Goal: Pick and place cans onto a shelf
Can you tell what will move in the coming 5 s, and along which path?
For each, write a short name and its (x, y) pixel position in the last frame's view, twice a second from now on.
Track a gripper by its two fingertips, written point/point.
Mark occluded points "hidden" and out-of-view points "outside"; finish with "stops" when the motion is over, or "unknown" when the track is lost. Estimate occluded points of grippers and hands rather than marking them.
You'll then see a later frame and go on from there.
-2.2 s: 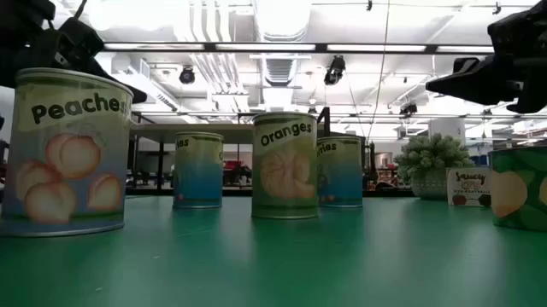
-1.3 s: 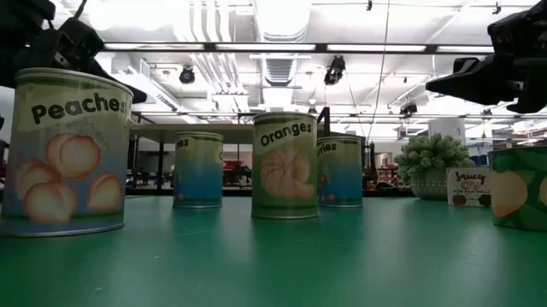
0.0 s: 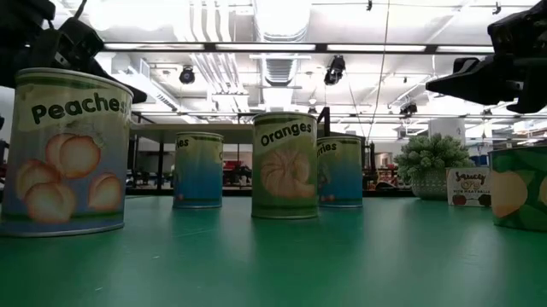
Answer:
robot's left gripper: (144, 97)/(144, 97) (144, 97)/(144, 97) (144, 97)/(144, 97) (145, 95)/(145, 95) (147, 33)/(147, 33) outside outside stops
robot's right gripper: (428, 103)/(427, 103) (428, 103)/(427, 103) (428, 103)/(427, 103) (422, 69)/(422, 69) (422, 59)/(422, 60) (419, 43)/(419, 43) (383, 39)/(382, 39) (329, 36)/(329, 36) (308, 61)/(308, 61) (306, 84)/(306, 85) (299, 89)/(298, 96)

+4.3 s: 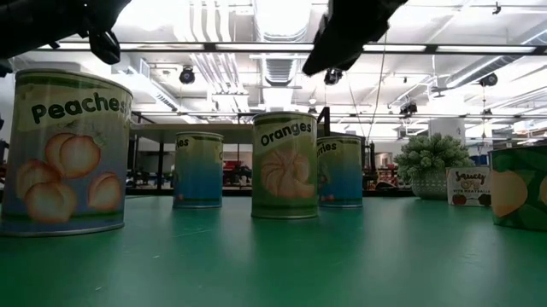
green Oranges can: (285, 165) (285, 165) (285, 165) (285, 165) (274, 165) (280, 137) (285, 110) (290, 90) (293, 99) stops
robot's right gripper: (310, 73)/(310, 73) (302, 89)/(301, 91) (306, 93)/(301, 107) (310, 143)/(301, 152) (288, 137)/(286, 145) (286, 65)/(286, 86) (269, 38)/(277, 51) (290, 74)/(294, 83) (294, 86)/(298, 94) (291, 77)/(296, 86) (297, 46)/(299, 59)

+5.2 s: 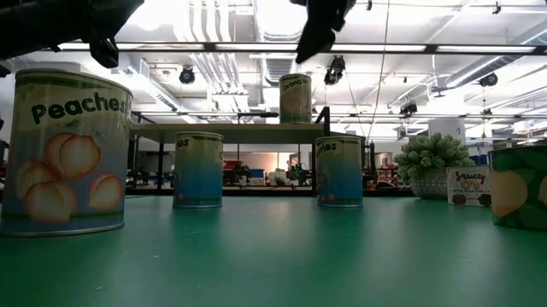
robot's left gripper: outside outside outside outside outside outside (53, 2)/(53, 2) outside outside outside outside
robot's right gripper: (299, 57)/(298, 65) (308, 88)/(308, 88) (307, 87)/(307, 87) (308, 75)/(308, 75) (329, 0)/(329, 0) outside outside outside stops

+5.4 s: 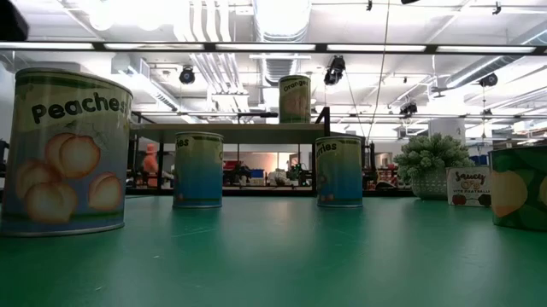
red Pineapple can: hidden hidden hidden hidden hidden hidden hidden hidden (208, 17) (224, 69) (232, 104)
robot's left gripper: outside outside outside outside outside outside outside outside (195, 2)/outside (215, 79)/(230, 70) (224, 94)/(237, 88)

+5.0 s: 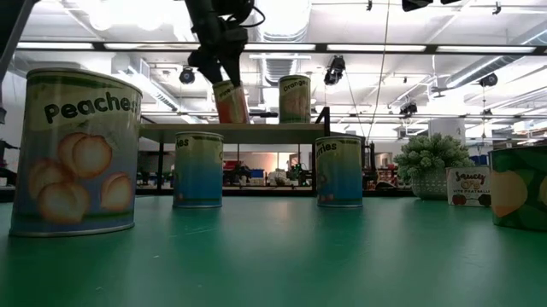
red Pineapple can: (232, 104) (210, 101) (210, 101) (210, 101) (210, 101) (210, 101) (200, 101) (182, 101) (176, 100) (172, 100) (172, 100)
robot's left gripper: (224, 94)/(237, 88) (223, 97)/(237, 91) (216, 75)/(226, 68) (196, 64)/(197, 63) (185, 87)/(185, 87) (219, 59)/(219, 59) (212, 89)/(212, 89) (182, 86)/(182, 86) (184, 70)/(184, 70) outside outside
robot's right gripper: outside outside outside outside outside outside outside outside outside outside (385, 90)/(385, 90)

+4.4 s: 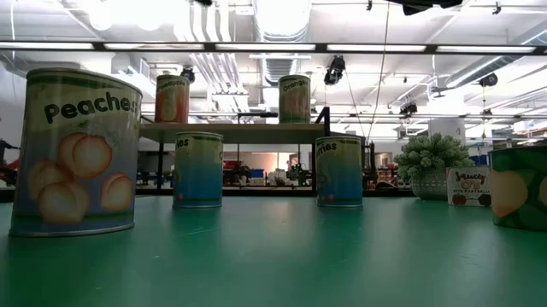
blue Cherries can: (339, 171) (339, 171) (339, 171) (339, 171) (339, 171) (335, 171) (331, 166) (339, 136) (326, 76) (278, 14) (234, 28)
robot's left gripper: (210, 2)/(210, 2) outside (174, 15)/(174, 15) (160, 11)/(160, 11) (159, 13)/(159, 13) (159, 13)/(159, 13) (159, 12)/(159, 12) (161, 10)/(161, 10) (161, 8)/(161, 8) outside outside
robot's right gripper: outside (375, 62)/(375, 62) (382, 125)/(382, 125) (363, 113)/(363, 114) (369, 118)/(369, 124) (353, 167)/(350, 166) (330, 162)/(331, 162) (339, 131)/(337, 139) (335, 58)/(328, 79) outside (228, 17)/(232, 24)

